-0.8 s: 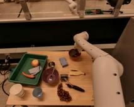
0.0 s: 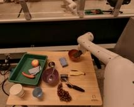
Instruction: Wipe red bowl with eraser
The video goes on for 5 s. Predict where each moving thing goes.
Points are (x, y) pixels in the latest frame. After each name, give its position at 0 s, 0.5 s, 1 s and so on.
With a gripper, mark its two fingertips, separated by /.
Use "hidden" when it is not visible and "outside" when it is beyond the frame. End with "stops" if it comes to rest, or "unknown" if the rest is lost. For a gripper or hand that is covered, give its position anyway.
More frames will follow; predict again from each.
dark eraser: (77, 54) (76, 53) (75, 53) (74, 54) (75, 55) (77, 54) (76, 53) (73, 53) (75, 54) (76, 54) (75, 54)
robot's right gripper: (81, 52)/(80, 52) (81, 50)/(80, 50) (77, 50)/(77, 50) (76, 52)/(75, 52) (78, 53)/(77, 53) (81, 52)/(80, 51) (79, 50)/(79, 49) (76, 51)/(75, 51) (77, 53)/(76, 53) (80, 52)/(79, 51) (79, 51)/(78, 50)

